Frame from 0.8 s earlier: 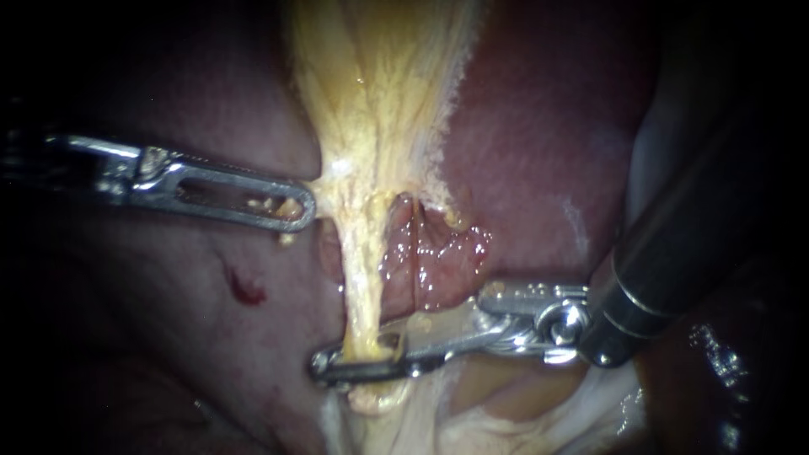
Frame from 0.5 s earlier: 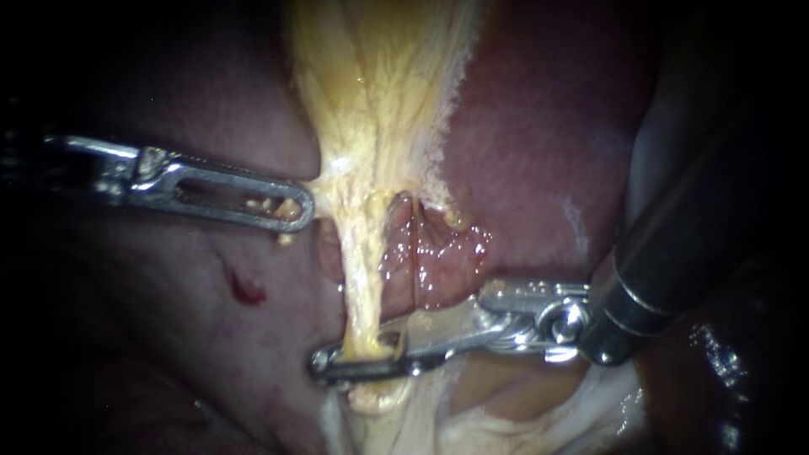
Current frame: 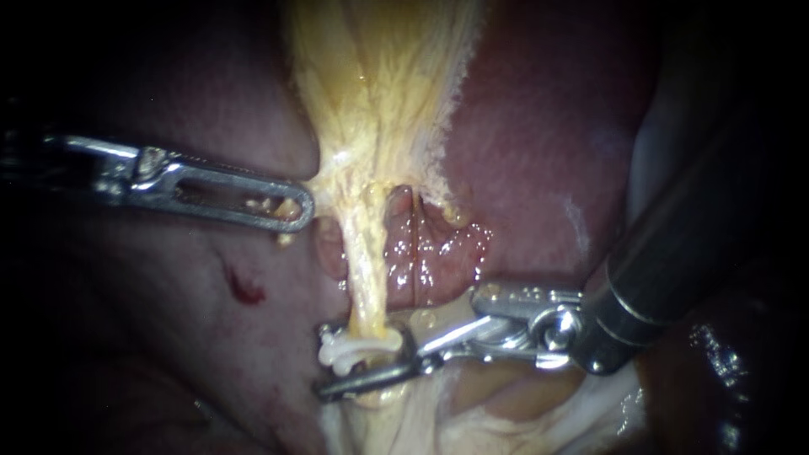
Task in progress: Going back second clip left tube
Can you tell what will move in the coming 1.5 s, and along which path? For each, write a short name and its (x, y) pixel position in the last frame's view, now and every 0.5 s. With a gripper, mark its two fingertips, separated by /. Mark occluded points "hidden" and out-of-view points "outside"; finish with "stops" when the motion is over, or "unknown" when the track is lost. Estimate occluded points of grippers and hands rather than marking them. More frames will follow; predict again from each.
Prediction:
white surgical clip: (362, 343) (359, 331) (358, 321) (360, 321)
right gripper: (322, 331)/(319, 393) (356, 288)/(351, 357) (399, 248)/(395, 324) (465, 224)/(469, 305)

